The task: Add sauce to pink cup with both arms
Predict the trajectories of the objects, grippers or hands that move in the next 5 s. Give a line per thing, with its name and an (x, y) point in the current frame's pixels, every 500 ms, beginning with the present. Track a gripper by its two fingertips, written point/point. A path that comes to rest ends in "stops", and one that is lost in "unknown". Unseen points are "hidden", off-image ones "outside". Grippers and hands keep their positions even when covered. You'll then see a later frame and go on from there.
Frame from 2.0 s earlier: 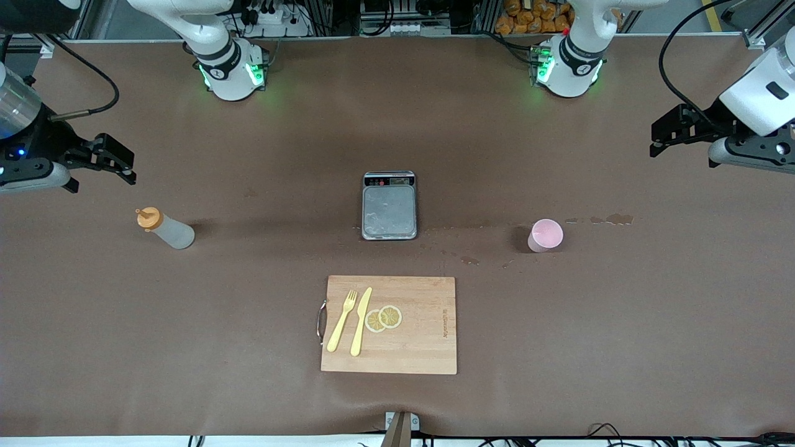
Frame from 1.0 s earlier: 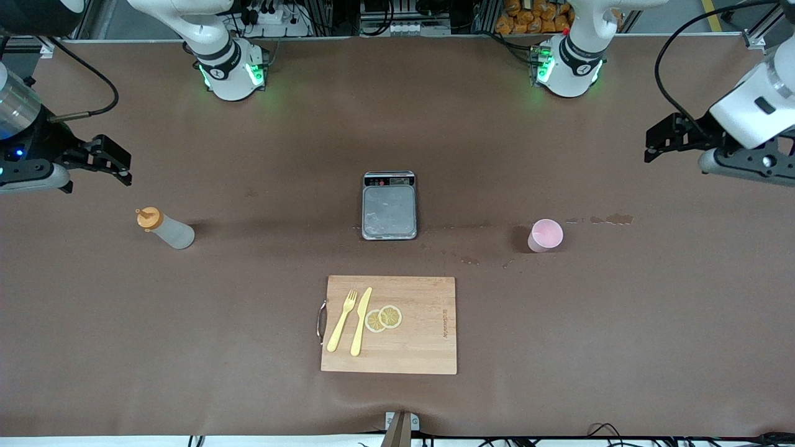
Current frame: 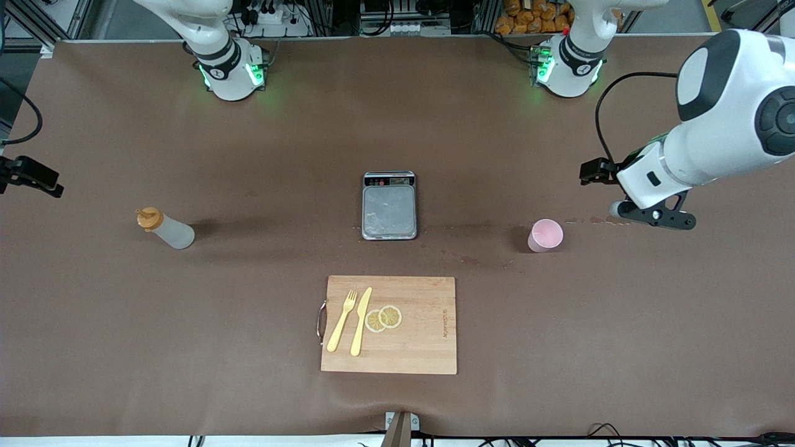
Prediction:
pink cup: (545, 236) (545, 236) (545, 236) (545, 236) (545, 236) (545, 236) (545, 236) (543, 234) (546, 246) (527, 241) (499, 234)
robot's left gripper: (585, 181)/(627, 190) (552, 200)/(591, 205) (542, 220)/(578, 223) (537, 227)/(571, 226) (544, 236)/(576, 230) (542, 233)/(572, 227) (544, 231)/(562, 227) (552, 230)/(553, 230) (558, 243)/(560, 243) (536, 237)/(537, 237) (512, 228)/(513, 228)
robot's right gripper: (6, 189)/(59, 193) (2, 195)/(49, 202) (4, 190)/(40, 203) (35, 181)/(56, 204) (69, 183)/(78, 210) (96, 187)/(100, 218) (123, 196)/(122, 228) (136, 204)/(133, 235) (146, 207)/(142, 238) (154, 213)/(151, 244) (163, 217)/(161, 247)

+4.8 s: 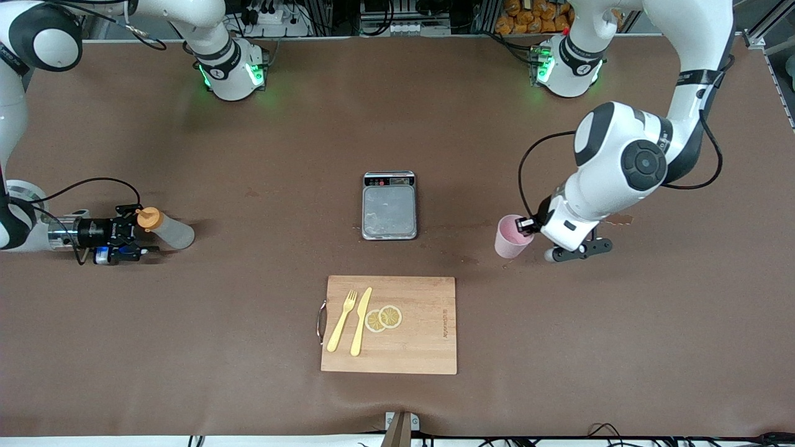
pink cup: (513, 237) (476, 227) (428, 217) (397, 214) (390, 211) stops
squeeze bottle with orange cap: (168, 228) (168, 228) (168, 228) (168, 230) (165, 237) (167, 242) (180, 244) (201, 237) (225, 233) (257, 225) (289, 216)
robot's left gripper: (525, 233)/(527, 233) (488, 222)/(489, 221) (439, 212)/(440, 211) (407, 208)/(408, 208) (397, 201)/(398, 200) (397, 200)/(398, 200) (382, 200)/(402, 195) (387, 206)/(422, 196) (460, 222)/(498, 214) (527, 234)/(569, 230) (601, 212)/(648, 216)
robot's right gripper: (160, 217)/(158, 247) (168, 218)/(167, 248) (172, 218)/(172, 248) (179, 223)/(180, 240) (177, 228)/(177, 244) (177, 235)/(179, 251) (187, 235)/(191, 252) (205, 227)/(209, 245) (224, 220)/(228, 238) (251, 213)/(253, 232) (277, 202)/(278, 221)

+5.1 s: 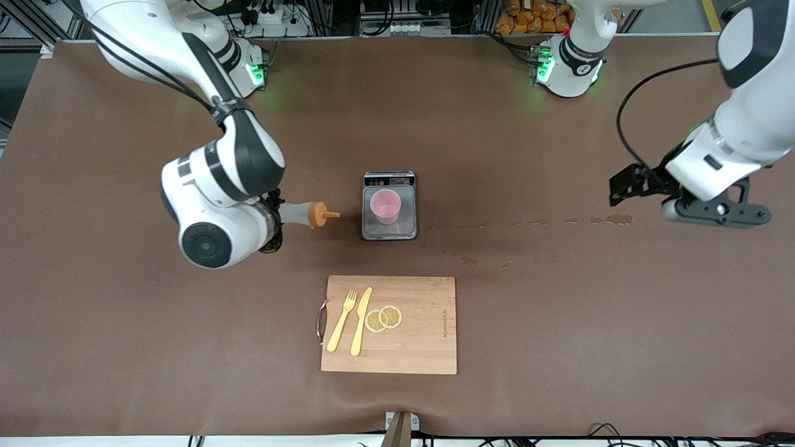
squeeze bottle with orange cap: (296, 214) (307, 211) (310, 208) (304, 208) (286, 212) (267, 215) (247, 219) (210, 221) (177, 225) (166, 227) (165, 226)
robot's left gripper: (614, 201)/(663, 206) (639, 160)/(693, 169) (647, 157)/(701, 165) (640, 158)/(693, 163) stops
robot's right gripper: (281, 200)/(282, 219) (292, 197)/(290, 215) (293, 193)/(291, 211) (290, 193)/(288, 209) (291, 192)/(290, 208) (275, 200)/(276, 216) (236, 207)/(240, 224) (202, 210)/(208, 226) (183, 216)/(189, 232) (174, 219)/(178, 234) (175, 218)/(178, 231)

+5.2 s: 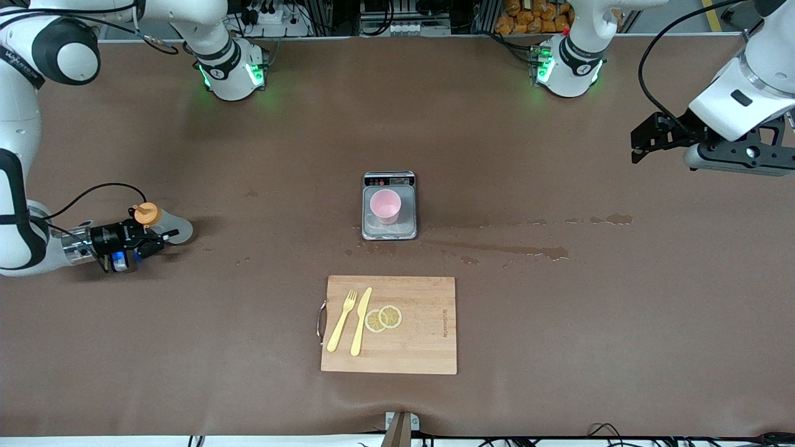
robot's right gripper: (175, 217)/(178, 230) (172, 216)/(176, 238) (153, 218)/(159, 248) (115, 218)/(122, 250) (112, 216)/(126, 246) (149, 200)/(177, 225) (150, 200)/(186, 219) (144, 202)/(184, 211) (127, 200)/(166, 203) (104, 199)/(147, 200) (84, 197)/(133, 199)

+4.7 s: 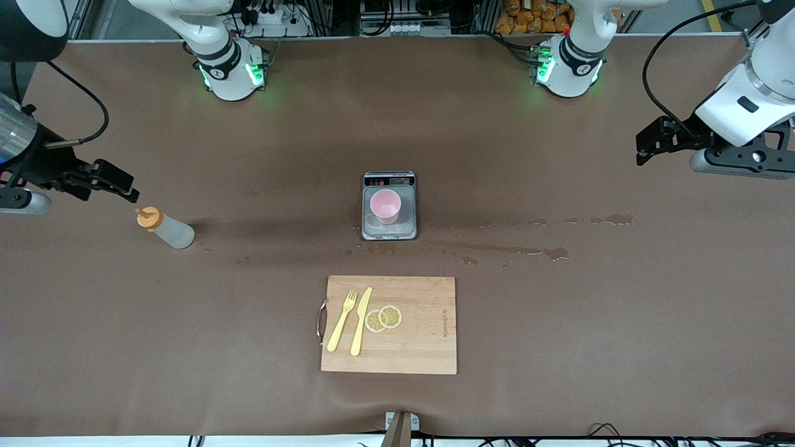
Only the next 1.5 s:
robot's left gripper: (640, 162)/(692, 167) (650, 164)/(703, 167) (659, 165)/(712, 167) (666, 162)/(719, 164)
robot's right gripper: (89, 196)/(135, 198) (82, 198)/(132, 199) (72, 196)/(122, 198) (69, 194)/(120, 196)

